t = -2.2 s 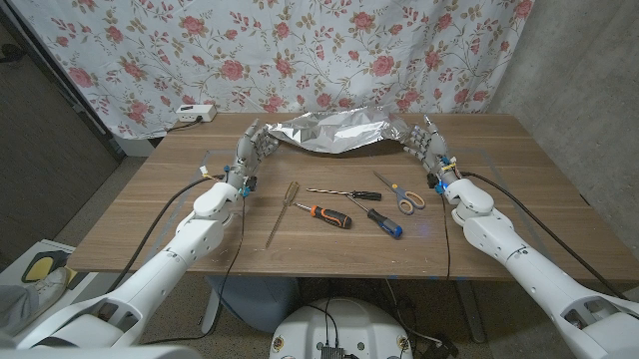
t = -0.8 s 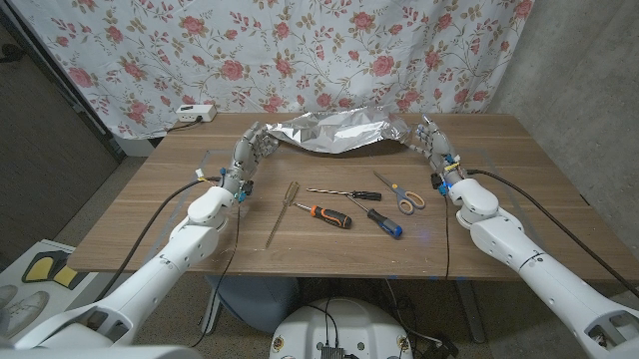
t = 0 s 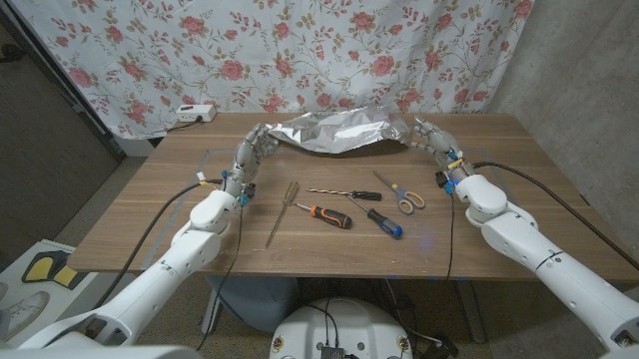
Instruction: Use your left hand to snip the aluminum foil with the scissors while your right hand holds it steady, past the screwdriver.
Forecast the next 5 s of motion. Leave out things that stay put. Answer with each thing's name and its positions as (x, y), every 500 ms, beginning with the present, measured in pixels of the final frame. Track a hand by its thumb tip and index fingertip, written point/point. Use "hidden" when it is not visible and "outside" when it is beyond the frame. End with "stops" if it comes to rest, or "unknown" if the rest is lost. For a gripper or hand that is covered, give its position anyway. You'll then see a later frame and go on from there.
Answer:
right robot hand: (416, 118)/(415, 130) (413, 120)/(417, 129) (410, 123)/(418, 129) (410, 130)/(418, 128) (406, 134)/(419, 131) (402, 138)/(422, 134) (401, 141)/(424, 137) (402, 144)/(425, 140) (403, 149)/(426, 144) (404, 152)/(425, 149) (401, 157)/(421, 154)

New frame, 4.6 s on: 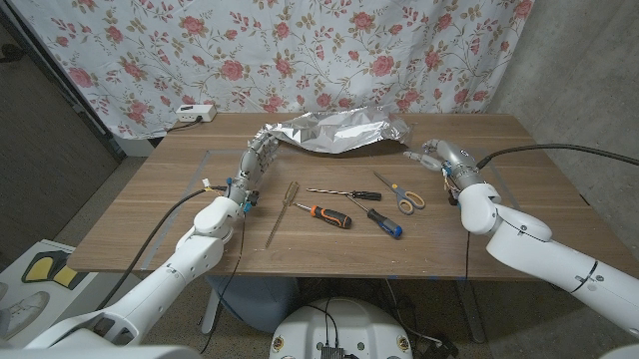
right robot hand: (403, 154)/(424, 151) (400, 159)/(420, 156) (399, 162)/(418, 159) (398, 166)/(416, 162) (397, 169)/(414, 165) (395, 171)/(412, 167) (393, 174)/(410, 170) (390, 176)/(408, 172) (388, 178)/(406, 174) stops

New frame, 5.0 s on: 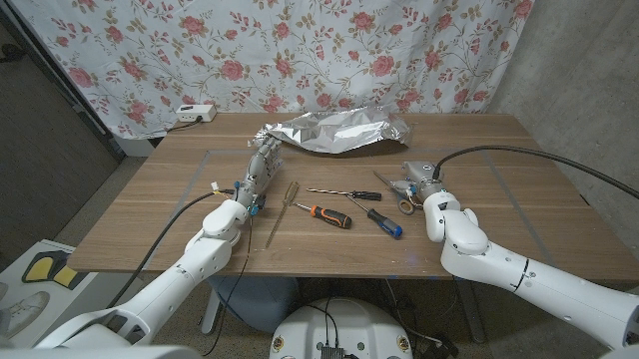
robot's right hand: (398, 182) (398, 184) (399, 186) (399, 187) (398, 189) (394, 191) (394, 193) (394, 196) stops

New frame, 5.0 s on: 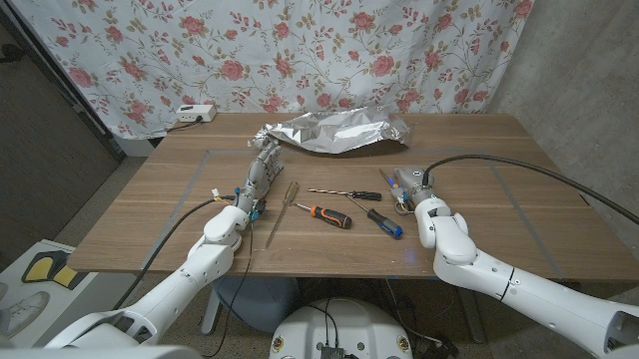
grey and yellow scissors: (400, 195) (402, 197) (403, 196) (404, 188) (401, 172) (402, 158) (402, 151) (399, 147) (396, 144) (394, 140) (390, 138)
left robot hand: (276, 141)/(281, 148) (276, 141)/(281, 148) (277, 141)/(282, 147) (277, 141)/(283, 146) (278, 141)/(284, 146) (278, 140)/(284, 145) (282, 139)/(289, 144) (291, 139)/(296, 145) (301, 140)/(306, 145) (309, 139)/(319, 142) (317, 140)/(328, 144)
right robot hand: (390, 191)/(398, 183) (392, 192)/(398, 183) (393, 189)/(399, 180) (394, 179)/(401, 170) (393, 164)/(401, 156) (394, 152)/(401, 143) (394, 144)/(401, 136) (391, 138)/(399, 131) (389, 134)/(397, 126) (389, 130)/(396, 122) (386, 129)/(392, 120)

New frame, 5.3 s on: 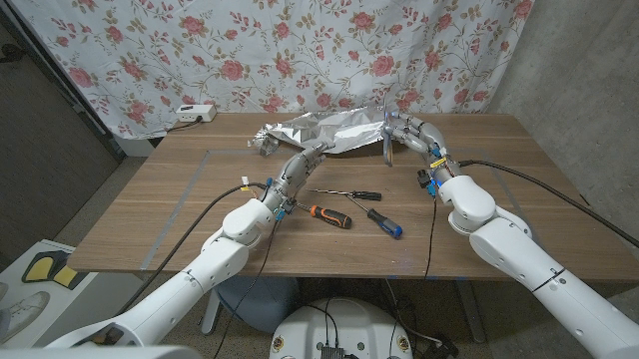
grey and yellow scissors: (387, 138) (382, 138) (379, 135) (376, 135) (374, 135) (372, 135) (369, 137) (366, 138) stops
left robot hand: (323, 143)/(333, 146) (332, 144)/(342, 145) (336, 144)/(345, 147) (341, 146)/(349, 149) (346, 148)/(356, 150) (351, 149)/(362, 151) (355, 150)/(365, 152) (358, 151)/(366, 153) (361, 152)/(367, 154) stops
right robot hand: (384, 129)/(389, 120) (380, 129)/(385, 120) (377, 126)/(382, 117) (374, 126)/(379, 117) (371, 126)/(377, 117) (369, 126)/(375, 117) (367, 128)/(372, 119) (364, 129)/(369, 120) stops

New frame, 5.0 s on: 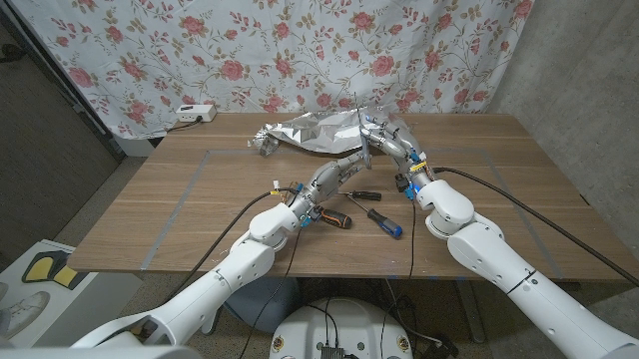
grey and yellow scissors: (364, 141) (364, 142) (364, 144) (365, 146) (369, 147) (370, 148) (370, 148) (375, 146) (381, 147) stops
left robot hand: (363, 153)/(369, 157) (364, 153)/(370, 157) (366, 154)/(372, 159) (367, 155)/(374, 160) (369, 156)/(375, 160) (370, 157)/(376, 161) (373, 158)/(378, 164) (375, 157)/(379, 164) (379, 157)/(382, 164) stops
right robot hand: (360, 131)/(366, 122) (359, 132)/(366, 123) (359, 133)/(366, 124) (360, 135)/(367, 126) (367, 136)/(373, 127) (367, 137)/(373, 127) (366, 139)/(374, 128) (372, 136)/(378, 127) (378, 136)/(382, 127) stops

